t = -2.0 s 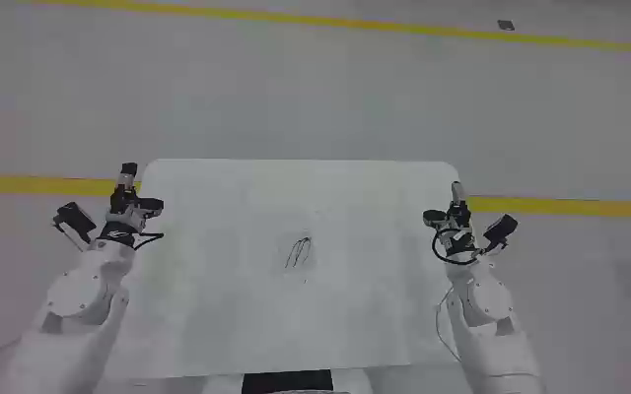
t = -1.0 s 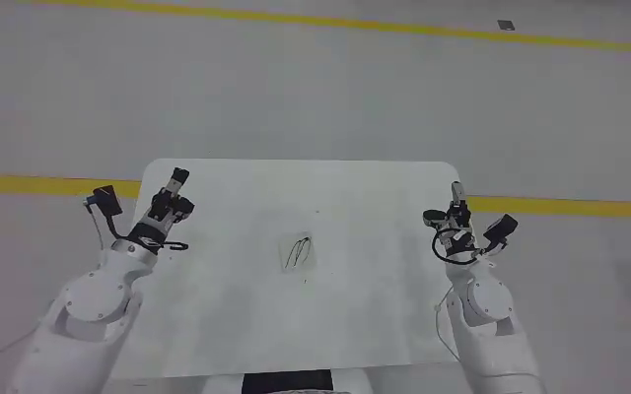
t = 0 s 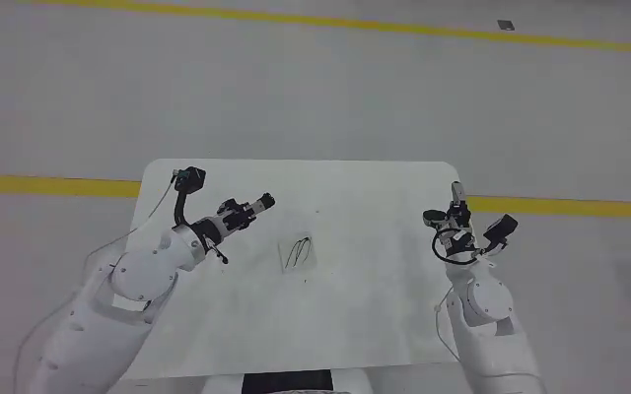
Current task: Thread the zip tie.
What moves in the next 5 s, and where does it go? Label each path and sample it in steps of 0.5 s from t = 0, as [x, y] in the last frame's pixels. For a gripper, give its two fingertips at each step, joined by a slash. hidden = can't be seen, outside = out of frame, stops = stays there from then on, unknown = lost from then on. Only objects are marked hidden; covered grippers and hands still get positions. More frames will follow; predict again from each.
robot's left gripper: [237, 210]/[271, 199] [240, 214]/[276, 204] [240, 214]/[276, 204] [248, 218]/[292, 212] [252, 218]/[296, 215] [255, 223]/[307, 242] [261, 221]/[312, 246] [271, 224]/[318, 253] [271, 224]/[318, 254] [267, 230]/[315, 258] [271, 234]/[318, 261]

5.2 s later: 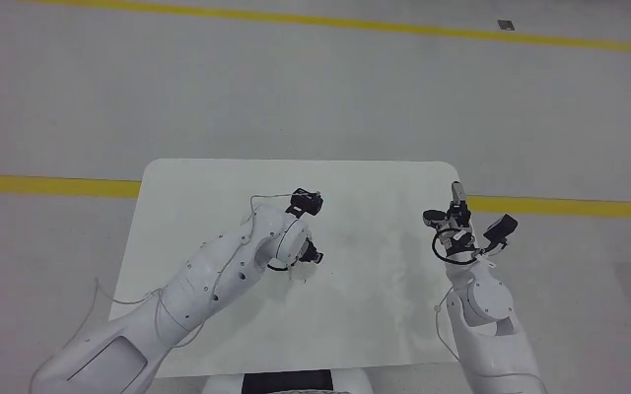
robot's left gripper: [274, 234]/[322, 259] [271, 236]/[320, 256] [272, 238]/[321, 257] [281, 241]/[313, 254] [289, 246]/[292, 247] [286, 246]/[298, 252] [296, 251]/[302, 254] [294, 253]/[301, 256] [298, 253]/[300, 253] stops

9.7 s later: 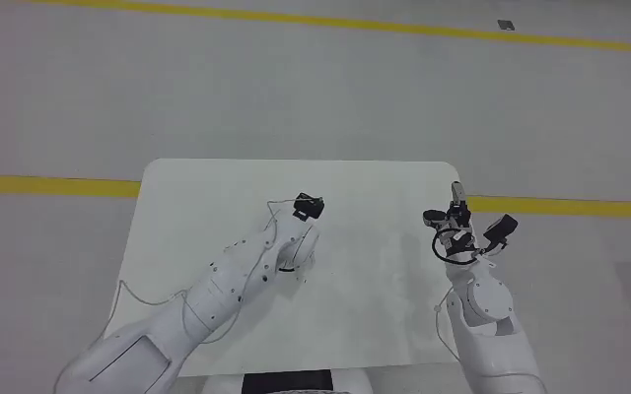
black zip tie: hidden [293, 250] [282, 249] [276, 239] [270, 227] [269, 221] [267, 220] hidden hidden hidden hidden
robot's left gripper: [297, 247]/[297, 248] [289, 242]/[290, 242] [282, 248]/[282, 249] [282, 249]/[282, 249] [269, 224]/[269, 225] [272, 223]/[272, 223] [264, 222]/[264, 222] [266, 222]/[266, 222] [271, 225]/[271, 225] stops
robot's right gripper: [458, 180]/[430, 212] [458, 180]/[430, 212] [458, 180]/[430, 211] [458, 180]/[430, 212] [458, 180]/[430, 212] [457, 179]/[429, 211] [358, 206]/[362, 243] [347, 214]/[352, 251] [306, 244]/[317, 280] [301, 240]/[312, 279] [300, 236]/[309, 278]

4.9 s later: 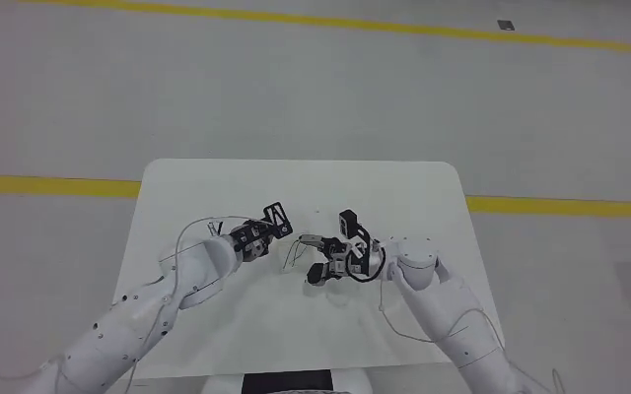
black zip tie: hidden hidden [276, 231] [278, 233] [280, 236] [284, 239] [285, 240] [286, 240] [287, 240] [290, 238] [293, 235]
robot's left gripper: [272, 227]/[273, 227] [274, 229]/[275, 229] [276, 230]/[276, 231] [277, 233]/[277, 233] [278, 235]/[278, 235] [279, 237]/[279, 238] [280, 238]/[280, 239] [281, 239]/[281, 239] [280, 238]/[281, 239] [265, 213]/[282, 251] [251, 204]/[281, 253]
robot's right gripper: [301, 236]/[310, 277] [301, 227]/[308, 271] [301, 222]/[306, 267] [297, 226]/[299, 252] [296, 230]/[297, 245] [295, 232]/[296, 242] [296, 236]/[296, 238] [295, 235]/[296, 239] [295, 236]/[295, 237] [301, 234]/[301, 235] [303, 234]/[303, 234]

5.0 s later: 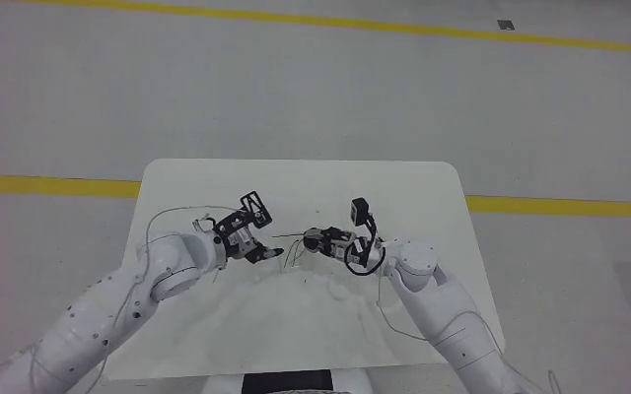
black zip tie: [293, 235] [296, 231] [295, 230] [289, 233] [283, 236] [277, 238] [273, 238] [278, 234] [273, 239] stops
robot's left gripper: [251, 204]/[281, 253] [247, 215]/[276, 233] [255, 226]/[273, 227] [260, 232]/[272, 226] [266, 246]/[255, 222] [272, 249]/[261, 221] [278, 251]/[266, 224] [278, 250]/[264, 221] [280, 254]/[265, 225] [282, 250]/[273, 230] [283, 247]/[280, 237]
robot's right gripper: [303, 234]/[303, 234] [310, 229]/[310, 230] [311, 229]/[311, 230] [304, 233]/[304, 233] [293, 236]/[292, 237] [288, 239]/[287, 239] [283, 240]/[283, 240] [290, 232]/[290, 232] [283, 241]/[283, 241] stops

